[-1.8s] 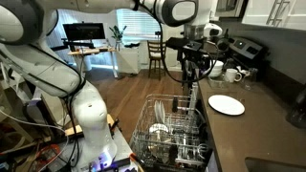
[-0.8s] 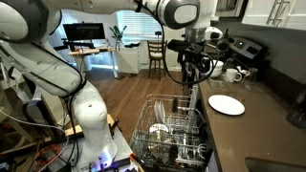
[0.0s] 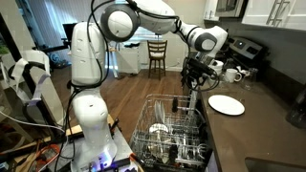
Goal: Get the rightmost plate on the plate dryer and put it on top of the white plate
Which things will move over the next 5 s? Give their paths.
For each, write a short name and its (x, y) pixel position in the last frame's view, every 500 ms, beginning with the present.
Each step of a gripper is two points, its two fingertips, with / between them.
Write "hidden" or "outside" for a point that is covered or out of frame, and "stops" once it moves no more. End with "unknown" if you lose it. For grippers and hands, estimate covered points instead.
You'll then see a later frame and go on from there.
gripper: (194, 89)/(182, 82) (197, 90)/(185, 85) (198, 90)/(186, 86) (195, 94)/(184, 91) (190, 97)/(180, 96) (187, 99)/(176, 97) (182, 100)/(172, 99) (175, 98)/(165, 98) (173, 100)/(163, 100) stops

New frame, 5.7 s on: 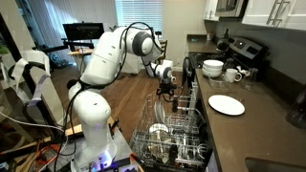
white plate: (162, 112) (162, 112) (162, 112) (162, 112) (162, 111) (162, 108) (163, 106) (165, 105) (169, 105) (172, 105) (170, 103)
gripper: (169, 100)/(160, 99) (169, 102)/(160, 101) (166, 104)/(161, 104) (162, 103)/(161, 103) (162, 102)/(161, 102) (162, 98)/(161, 98) (161, 96)/(160, 96) (163, 95)/(163, 95) (168, 96)/(167, 96) (167, 97)/(166, 97) (165, 96)/(165, 96)

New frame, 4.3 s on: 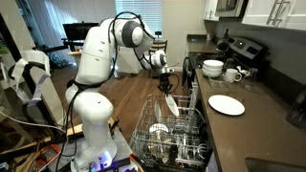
white plate: (172, 105) (171, 105) (169, 98) (175, 94) (182, 89) (185, 87) (185, 86) (188, 88) (195, 89) (205, 90) (212, 94)
gripper: (167, 96)/(167, 96) (166, 97)/(166, 97) (163, 90)/(162, 91) (164, 84)/(164, 84) (173, 82)/(172, 83) (176, 80)/(176, 81) (176, 81)/(175, 82) (178, 83)/(177, 84) (185, 83)/(185, 84) (193, 84)/(193, 84) (200, 86)/(199, 87)

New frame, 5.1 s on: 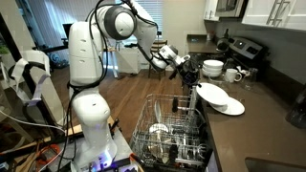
white plate: (213, 94) (213, 95) (214, 99) (218, 99) (223, 100) (226, 101) (227, 102) (227, 102) (226, 102) stops
gripper: (201, 87)/(200, 87) (202, 88)/(201, 88) (202, 91)/(201, 91) (206, 91)/(205, 92) (211, 92)/(210, 93) (214, 94)/(213, 94) (216, 94)/(214, 95) (215, 96)/(213, 97) (216, 96)/(212, 98) (214, 94)/(209, 96) (212, 90)/(207, 92)

